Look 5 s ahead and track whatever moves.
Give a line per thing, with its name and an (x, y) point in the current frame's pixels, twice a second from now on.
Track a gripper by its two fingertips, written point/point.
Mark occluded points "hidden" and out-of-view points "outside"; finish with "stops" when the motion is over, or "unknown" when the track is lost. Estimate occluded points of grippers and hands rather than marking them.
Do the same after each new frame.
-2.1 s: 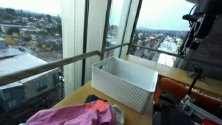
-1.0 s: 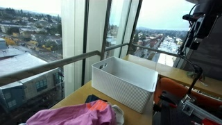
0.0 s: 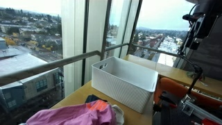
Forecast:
pink garment: (75, 116) (75, 116) (75, 116) (75, 116) (75, 116) (75, 116) (75, 116) (74, 116) (73, 116) (69, 112) (84, 79)
beige cloth: (112, 117) (112, 117) (112, 117) (112, 117) (112, 117) (112, 117) (112, 117) (111, 118) (111, 119) (107, 116) (105, 90)
gripper: (188, 47)/(193, 49) (188, 47)/(193, 49) (188, 47)/(193, 49) (188, 47)/(193, 49) (179, 53)/(184, 57) (148, 67)/(152, 79) (114, 92)/(116, 115) (102, 114)/outside (101, 122)/outside (100, 115)/(101, 118) (105, 71)/(106, 73)

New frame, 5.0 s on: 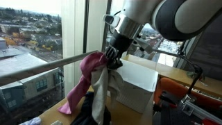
pink garment: (84, 79) (105, 39) (124, 29) (126, 48) (128, 67) (130, 80) hidden hidden hidden (130, 80) hidden
beige cloth: (105, 90) (122, 47) (138, 33) hidden hidden hidden hidden hidden hidden hidden hidden
dark navy garment: (92, 111) (92, 110) (92, 110) (92, 110) (92, 110) (92, 110) hidden hidden hidden hidden (88, 118)
fluffy white towel: (57, 124) (57, 124) (57, 124) (57, 124) (57, 124) (57, 124) (57, 124) (57, 124) (56, 124) (50, 123) (49, 118)
gripper: (105, 71)/(106, 73) (124, 26)/(124, 27) (139, 23)/(139, 24) (140, 52)/(140, 54) (135, 70)/(136, 73) (130, 65)/(131, 73) (114, 73)/(117, 89) (87, 115)/outside outside outside outside

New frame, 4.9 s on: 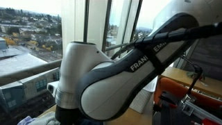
dark navy garment: (87, 122) (94, 98) (101, 74) (111, 48) (133, 20) (148, 7) hidden hidden (147, 8) (141, 32) (140, 48)
fluffy white towel: (48, 121) (60, 102) (71, 83) (87, 60) (109, 32) (131, 12) (151, 4) (157, 3) (130, 14) (124, 39) (121, 54)
purple patterned garment with straps: (28, 122) (41, 117) (54, 113) (72, 103) (96, 78) (117, 54) (139, 28) (147, 31) (123, 54) (119, 65) (117, 72)
gripper: outside (67, 111)/(67, 111) (79, 72)/(79, 72) (99, 30)/(99, 30) (120, 2)/(120, 2) outside outside outside outside (129, 21)/(129, 21) (128, 36)/(128, 36)

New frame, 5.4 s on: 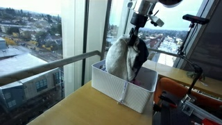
dark navy garment: (141, 58) (140, 65) (139, 72) (138, 77) stops
fluffy white towel: (121, 62) (121, 67) (121, 72) (121, 75) stops
purple patterned garment with straps: (116, 76) (118, 78) (120, 80) (121, 82) stops
gripper: (128, 48)/(128, 48) (127, 61)/(127, 61) (127, 72)/(127, 73) (125, 68)/(125, 73) (121, 56)/(121, 63) (120, 60)/(120, 68) (117, 73)/(121, 85) (118, 86)/(132, 100) (122, 90)/(139, 100) (122, 92)/(140, 99) (122, 90)/(138, 97)

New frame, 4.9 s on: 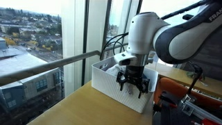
gripper: (122, 90)/(139, 97) (124, 93)/(135, 98) (127, 96)/(129, 97) (125, 92)/(126, 92) (125, 71)/(126, 71) (131, 70)/(132, 71) (129, 70)/(138, 74) (122, 67)/(135, 75) (107, 87)/(119, 101) (83, 111)/outside outside

